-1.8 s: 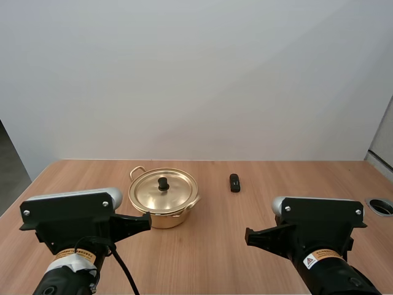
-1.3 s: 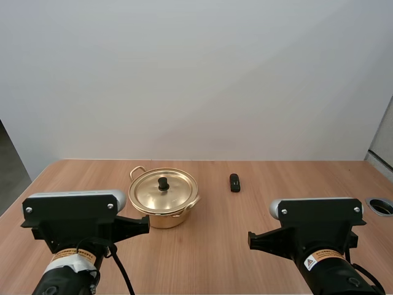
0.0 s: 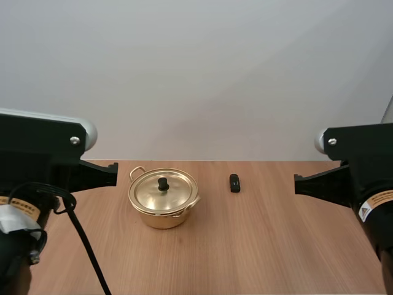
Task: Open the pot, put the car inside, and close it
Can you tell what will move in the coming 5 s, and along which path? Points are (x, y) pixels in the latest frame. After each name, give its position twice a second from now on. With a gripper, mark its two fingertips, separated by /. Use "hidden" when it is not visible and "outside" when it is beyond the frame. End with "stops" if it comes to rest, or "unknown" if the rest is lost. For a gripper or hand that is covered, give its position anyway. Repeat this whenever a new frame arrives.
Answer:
gold pot lid with black knob: (163, 191) (163, 191) (163, 191) (163, 191) (163, 191) (164, 188) (160, 97) (133, 14) (128, 0) stops
small black toy car: (235, 183) (235, 183) (235, 183) (235, 183) (235, 183) (235, 183) (235, 183) (235, 183) (235, 183) (235, 183) (230, 170)
robot's left gripper: (54, 128)/(54, 128) (38, 80)/(38, 80) (116, 104)/(126, 107) (138, 156)/(165, 165) (146, 179)/(169, 184) (158, 176)/(166, 178) (161, 99)/(171, 99) outside outside outside outside
robot's right gripper: (351, 156)/(351, 156) (334, 135)/(334, 135) (280, 154)/(280, 154) (268, 148)/(268, 148) (269, 148)/(269, 148) (269, 148)/(269, 148) (259, 147)/(259, 147) (237, 135)/(259, 135) (228, 164)/(247, 164) (224, 168)/(242, 165) (229, 174)/(238, 173)

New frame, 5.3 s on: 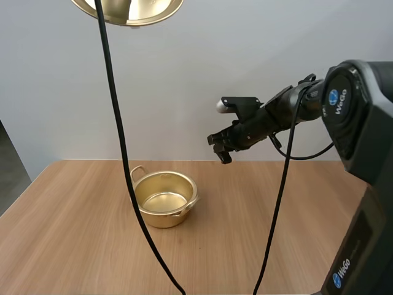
gold pot lid with black knob: (127, 0) (131, 37) (136, 75) (156, 156) (164, 182) (166, 190) stops
small black toy car: (223, 154) (202, 174) (181, 194) (181, 199) (182, 199) hidden hidden hidden hidden hidden hidden
robot's left gripper: outside outside (121, 23)/(137, 26) (155, 155)/(164, 157) (160, 170)/(169, 173) (162, 180)/(170, 183) (152, 168)/(175, 176) (148, 130)/(177, 140) (95, 152)/(133, 154) (101, 208)/(135, 222) (96, 208)/(108, 212)
robot's right gripper: (215, 147)/(225, 145) (141, 184)/(150, 180) (195, 164)/(195, 164) (267, 137)/(267, 137) (262, 136)/(262, 136) (262, 135)/(262, 135) (262, 135)/(262, 135) (254, 134)/(254, 134) (240, 137)/(240, 137) (275, 160)/(275, 160) (264, 193)/(264, 193)

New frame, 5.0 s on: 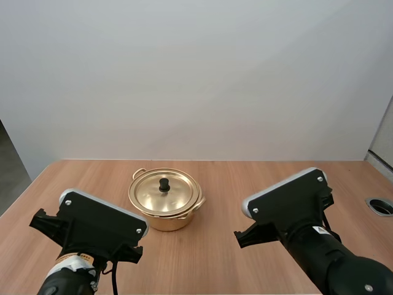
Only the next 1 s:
robot's left gripper: (96, 208)/(108, 212) (93, 197)/(93, 197) (108, 208)/(108, 209)
robot's right gripper: (264, 193)/(264, 193) (275, 190)/(275, 190) (271, 211)/(271, 211)

